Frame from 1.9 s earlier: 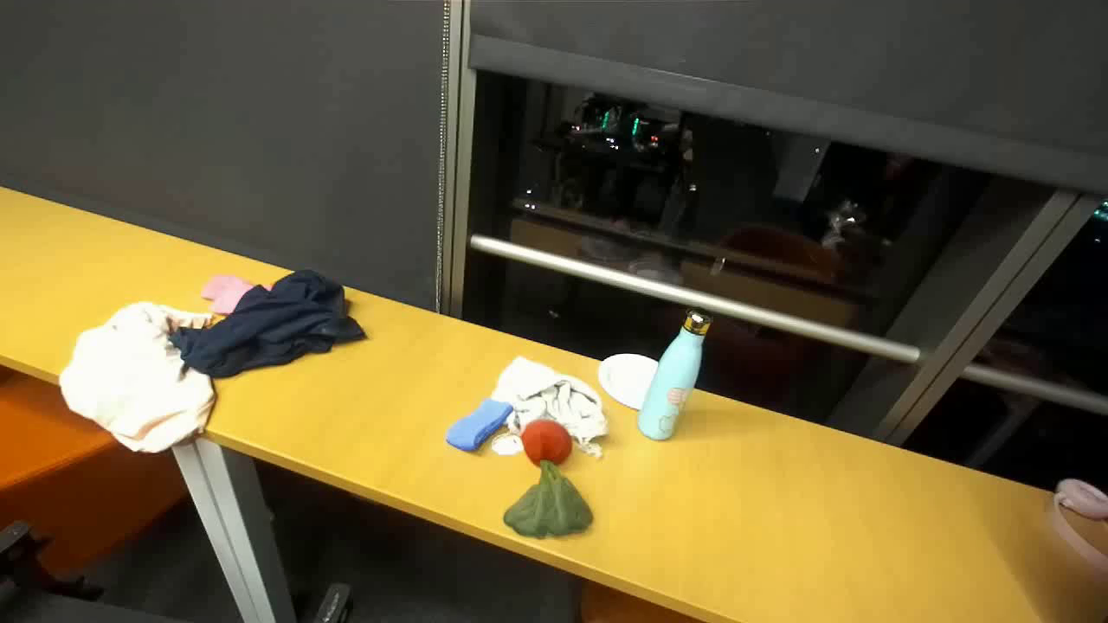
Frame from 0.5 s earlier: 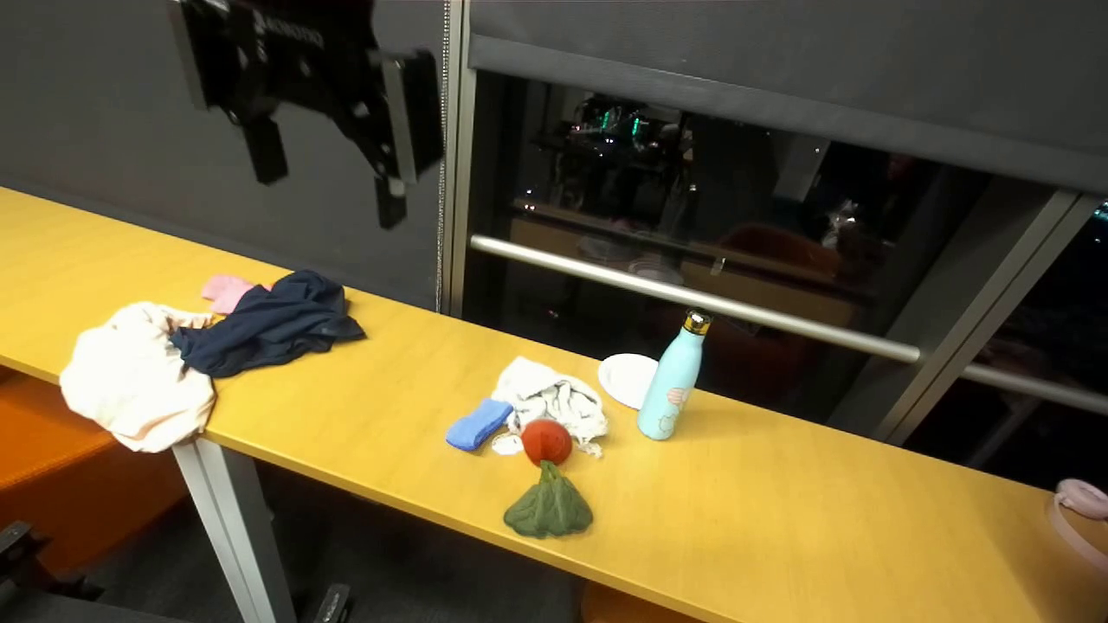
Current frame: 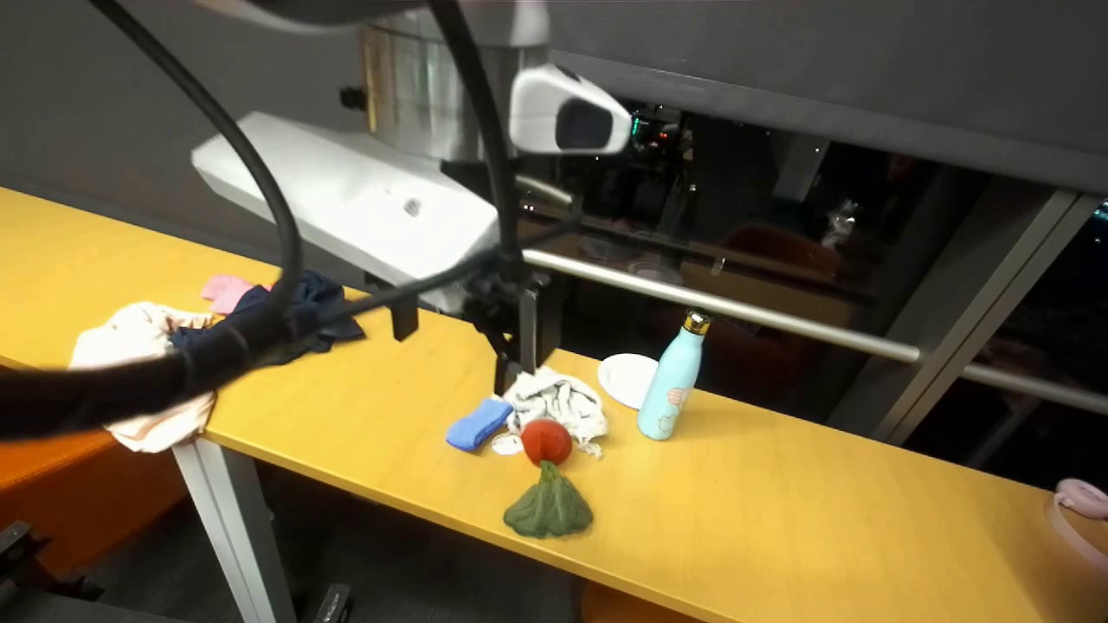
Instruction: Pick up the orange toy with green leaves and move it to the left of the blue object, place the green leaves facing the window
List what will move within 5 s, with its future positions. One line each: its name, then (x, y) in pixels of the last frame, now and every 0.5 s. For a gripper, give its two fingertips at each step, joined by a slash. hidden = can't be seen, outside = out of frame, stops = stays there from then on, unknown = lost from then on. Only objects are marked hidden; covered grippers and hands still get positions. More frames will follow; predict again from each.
orange plush radish with green leaves: (547, 481) (547, 481) (547, 481) (547, 481) (547, 481) (547, 481) (547, 477) (549, 474) (548, 465) (517, 414) (488, 370)
gripper: (506, 386)/(415, 339) (557, 454)/(483, 415) (585, 453)/(523, 424) (601, 471)/(538, 436) (594, 452)/(544, 417) (583, 456)/(541, 423) (583, 452)/(550, 426) (577, 441)/(566, 433) (577, 434)/(574, 431) (561, 378)/(558, 375) (526, 344)/(524, 341)

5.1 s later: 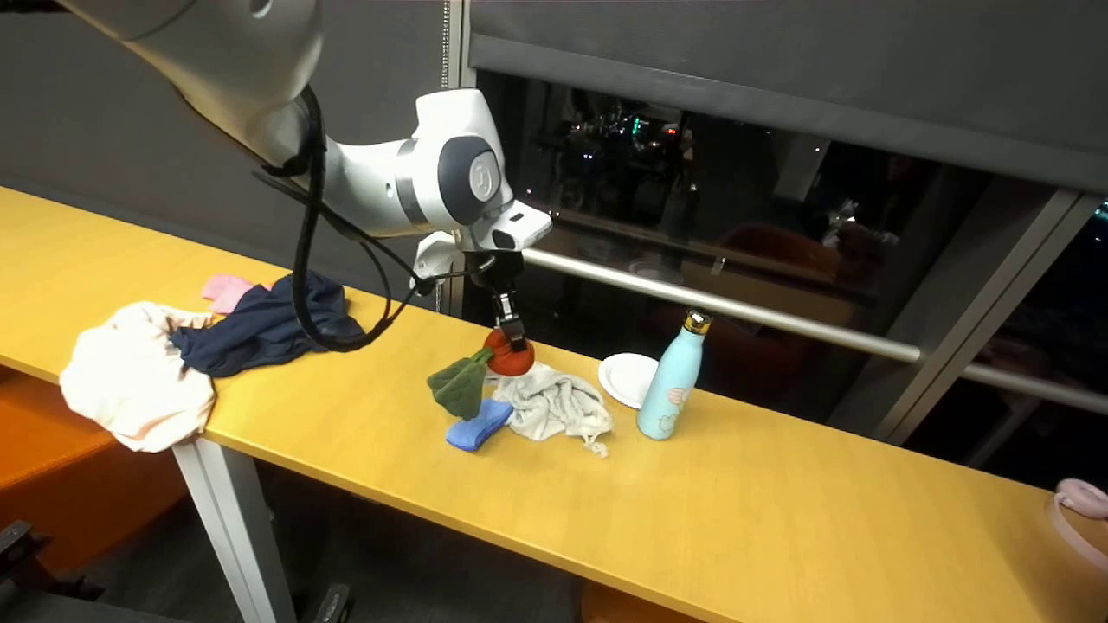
orange plush radish with green leaves: (483, 372) (477, 381) (405, 379) (408, 395) (367, 393) (322, 346) (334, 356) (389, 388) (406, 402) (410, 412) (412, 415)
gripper: (522, 347)/(521, 345) (520, 362)/(521, 360) (437, 366)/(441, 364) (431, 386)/(435, 384) (396, 382)/(399, 379) (350, 334)/(352, 331) (366, 339)/(368, 336) (425, 378)/(428, 375) (445, 408)/(461, 390) (447, 415)/(471, 384) (519, 409)/(514, 378)

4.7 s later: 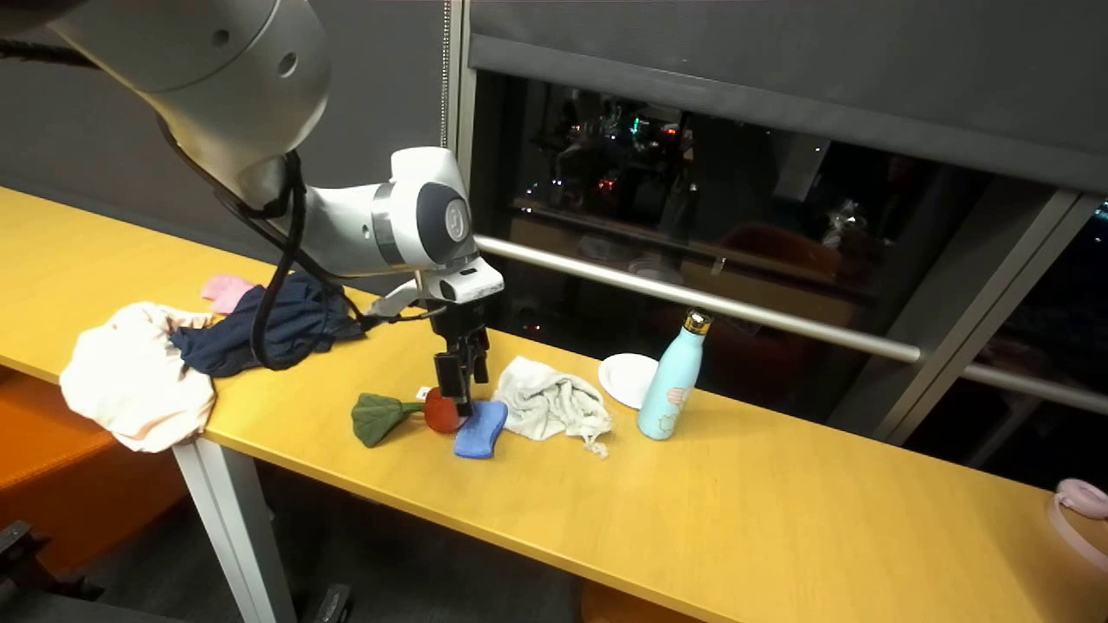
gripper: (468, 413)/(483, 383) (523, 398)/(510, 368) (464, 383)/(437, 355) (427, 417)/(395, 388) (413, 427)/(380, 400) (421, 428)/(389, 398) (407, 428)/(378, 397) (401, 458)/(373, 425) (412, 460)/(384, 428) (414, 429)/(387, 398) (397, 408)/(372, 377)

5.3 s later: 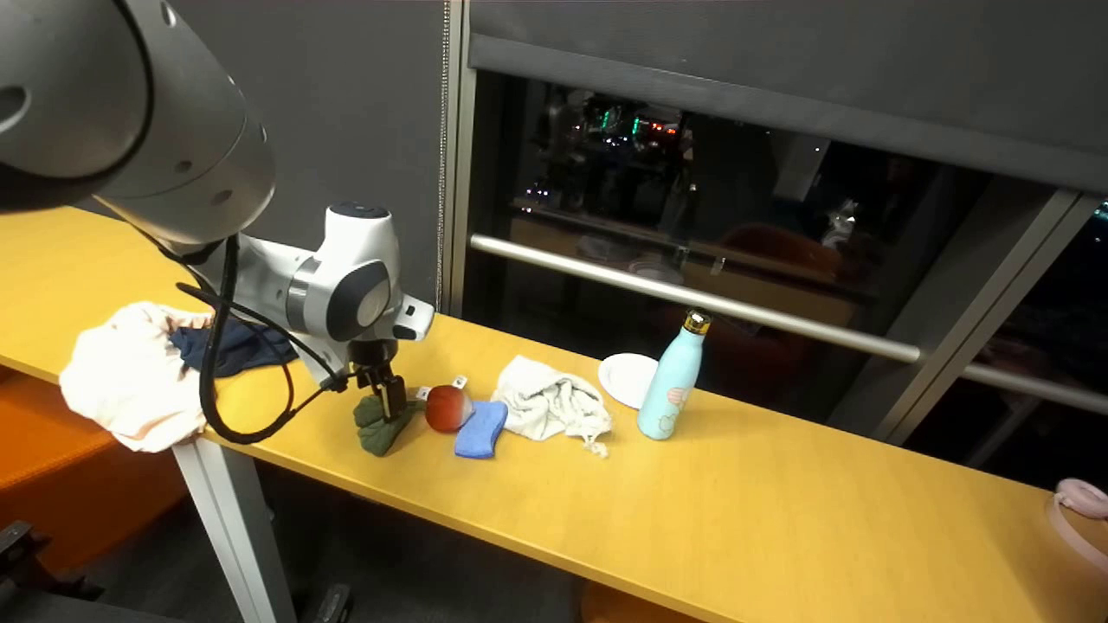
orange plush radish with green leaves: (414, 417) (404, 416) (396, 415) (394, 412) (393, 409) (392, 406) (397, 402) (395, 401) (385, 404) (378, 405) (374, 401)
gripper: (391, 418)/(366, 387) (383, 431)/(359, 399) (371, 426)/(347, 394) (369, 426)/(349, 399) (363, 409)/(357, 401) (367, 390)/(364, 387) (375, 382)/(372, 379) (375, 379)/(373, 376) (358, 384)/(356, 380) (351, 381)/(350, 377) (354, 369)/(354, 365)

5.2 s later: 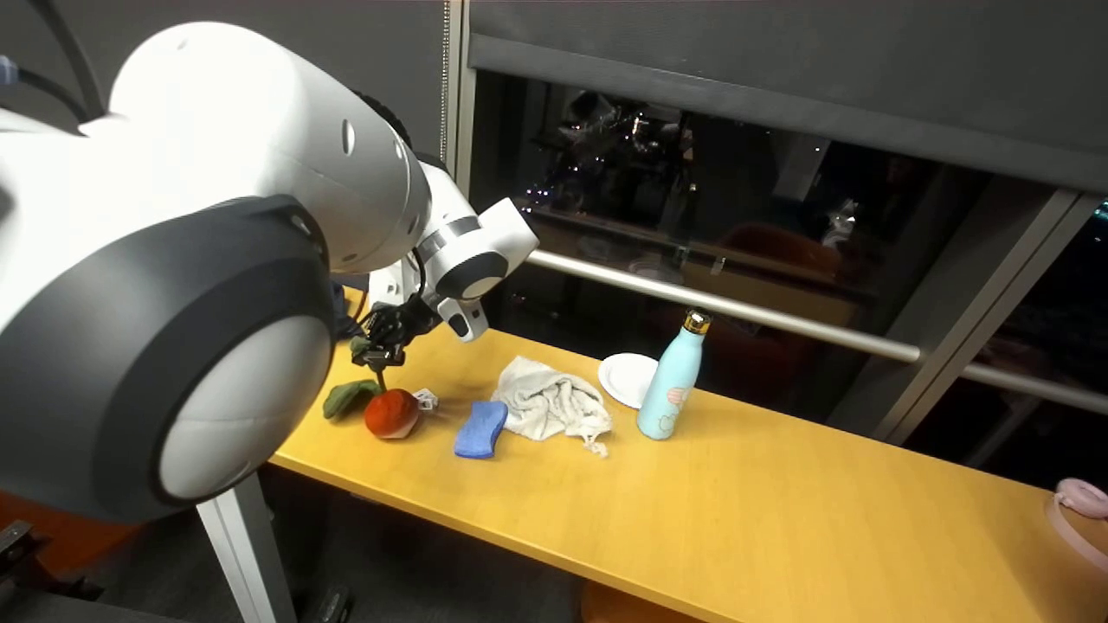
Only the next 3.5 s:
orange plush radish with green leaves: (372, 398) (395, 393) (402, 393) (407, 393) (430, 392) (437, 396) (438, 402) (437, 393)
gripper: (357, 366)/(357, 362) (380, 357)/(380, 353) (382, 357)/(382, 353) (388, 369)/(389, 365) (426, 381)/(426, 378) (420, 388)/(417, 368) (430, 405)/(424, 366) (438, 382)/(431, 343)

